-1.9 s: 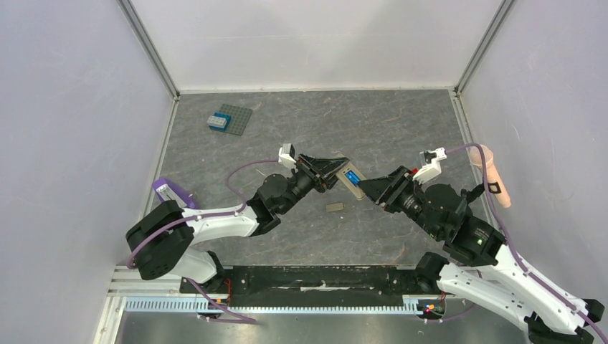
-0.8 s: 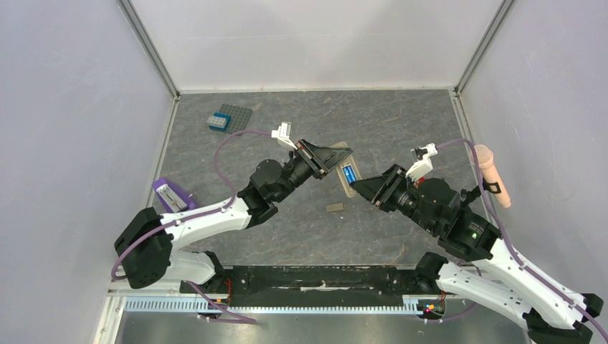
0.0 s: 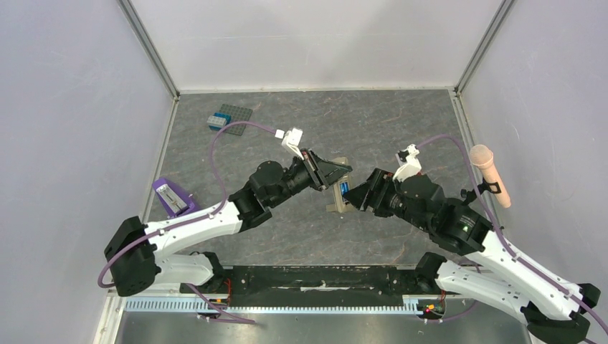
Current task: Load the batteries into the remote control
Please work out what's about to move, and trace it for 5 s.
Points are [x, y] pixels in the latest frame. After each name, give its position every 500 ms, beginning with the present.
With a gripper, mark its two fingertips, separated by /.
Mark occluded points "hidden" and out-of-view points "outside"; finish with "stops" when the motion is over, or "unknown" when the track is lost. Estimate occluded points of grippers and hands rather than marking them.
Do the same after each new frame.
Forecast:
beige remote control: [341, 184] [329, 189] [319, 199] [316, 209] [316, 222] [316, 227] [309, 220] [285, 207] [276, 195] [279, 192] [278, 191]
blue battery: [344, 189] [332, 196] [321, 204] [317, 216] [318, 229] [319, 234] [313, 226] [291, 212] [283, 199] [285, 194] [286, 193]
robot's left gripper: [348, 167]/[351, 167] [334, 169]/[337, 170] [324, 179]/[326, 180] [323, 190]/[325, 191] [319, 199]/[321, 205] [318, 216]/[320, 221] [316, 214]/[317, 217] [280, 196]/[284, 196] [268, 187]/[271, 185] [274, 183]/[276, 181] [272, 181]/[275, 179]
robot's right gripper: [344, 193]/[361, 197] [347, 188]/[366, 185] [316, 220]/[326, 203] [311, 226]/[312, 221] [317, 240]/[316, 235] [319, 244]/[318, 240] [317, 245]/[317, 224] [318, 207]/[335, 188] [341, 207]/[348, 186] [343, 216]/[344, 194] [341, 215]/[342, 199]

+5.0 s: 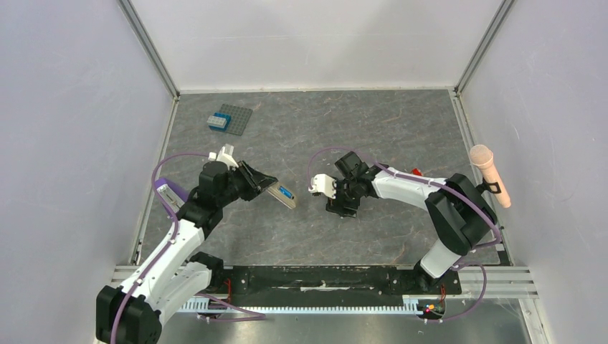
beige remote control: [278, 191] [278, 191] [280, 195] [289, 195] stops
beige battery cover: hidden [333, 207] [326, 199] [315, 201] [305, 199] [299, 198] stops
robot's left gripper: [272, 181]/[275, 179] [271, 181]/[274, 179] [274, 186]/[276, 184] [281, 183]/[283, 182] [286, 184]/[288, 184] stops
robot's right gripper: [341, 215]/[342, 198] [338, 209]/[338, 206] [331, 202]/[331, 198] [317, 204]/[319, 199] [311, 200]/[313, 196] [303, 202]/[305, 198] stops

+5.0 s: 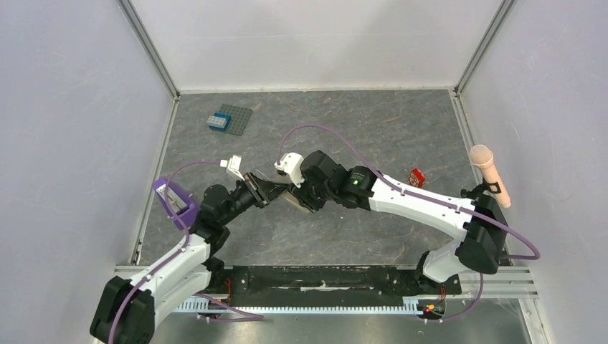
beige remote control: [293, 194] [293, 192] [293, 189] [293, 183] [293, 180] [292, 179] [292, 180] [293, 184] [295, 189] stops
beige battery cover: [297, 199] [298, 196] [298, 193] [298, 186] [298, 182] [298, 181] [297, 183] [299, 188] [301, 193] stops
robot's left gripper: [288, 185]/[289, 185] [289, 183]/[290, 183] [287, 180]/[288, 179] [284, 174]/[284, 172] [283, 171]/[282, 169] [283, 171]/[282, 169] [283, 172]/[282, 169] [286, 174]/[286, 173] [289, 179]/[289, 177] stops
robot's right gripper: [301, 204]/[305, 196] [293, 202]/[304, 185] [306, 189]/[326, 176] [314, 183]/[329, 181] [315, 180]/[323, 182] [311, 181]/[318, 183] [309, 181]/[320, 183] [299, 188]/[312, 189] [295, 189]/[307, 189] stops

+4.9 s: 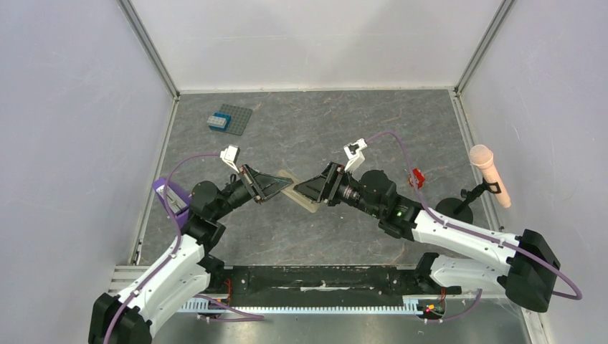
beige remote control: [297, 191] [295, 192] [293, 194] [293, 204] [293, 209] [292, 209] stops
beige battery cover: [303, 196] [301, 197] [299, 199] [298, 208] [297, 214] [296, 214] [296, 214] stops
robot's left gripper: [291, 180]/[291, 179] [290, 178]/[290, 177] [286, 184]/[287, 184] [286, 191]/[288, 190] [288, 200]/[290, 199] [288, 201]/[291, 201] [287, 199]/[289, 199] stops
robot's right gripper: [296, 186]/[305, 187] [296, 186]/[303, 187] [310, 190]/[323, 190] [307, 202]/[319, 202] [304, 207]/[310, 208] [296, 208]/[300, 208] [291, 208]/[300, 207] [290, 202]/[302, 198] [290, 201]/[298, 198] stops

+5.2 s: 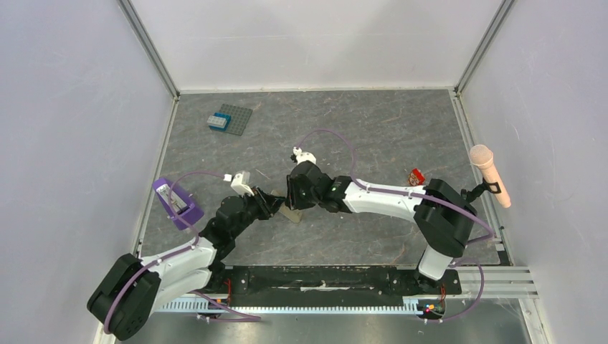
robot's right gripper: [288, 202]/[295, 201] [304, 202]/[312, 200] [311, 215]/[322, 214] [296, 215]/[300, 216] [296, 213]/[300, 215] [295, 214]/[299, 217] [294, 213]/[298, 215] stops

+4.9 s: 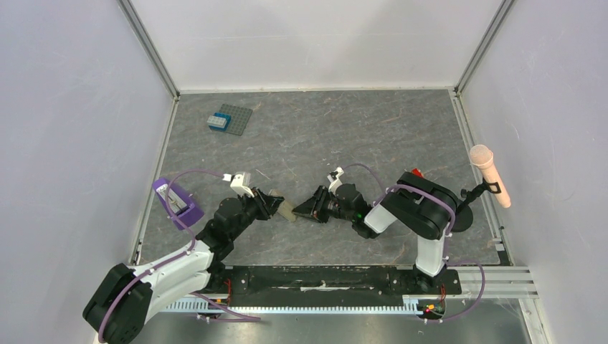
beige battery cover: [287, 210] [288, 210] [288, 211] [287, 212] [286, 212] [286, 212] [286, 212] [287, 212] [288, 211] hidden [313, 194]
robot's right gripper: [293, 210]/[296, 212] [290, 207]/[291, 209] [289, 201]/[292, 201] [285, 200]/[294, 192] [286, 205]/[297, 195] [285, 206]/[297, 195] [285, 206]/[296, 196] [282, 211]/[293, 200] [286, 206]/[293, 199] [302, 191]/[306, 190] [311, 197]/[325, 190]

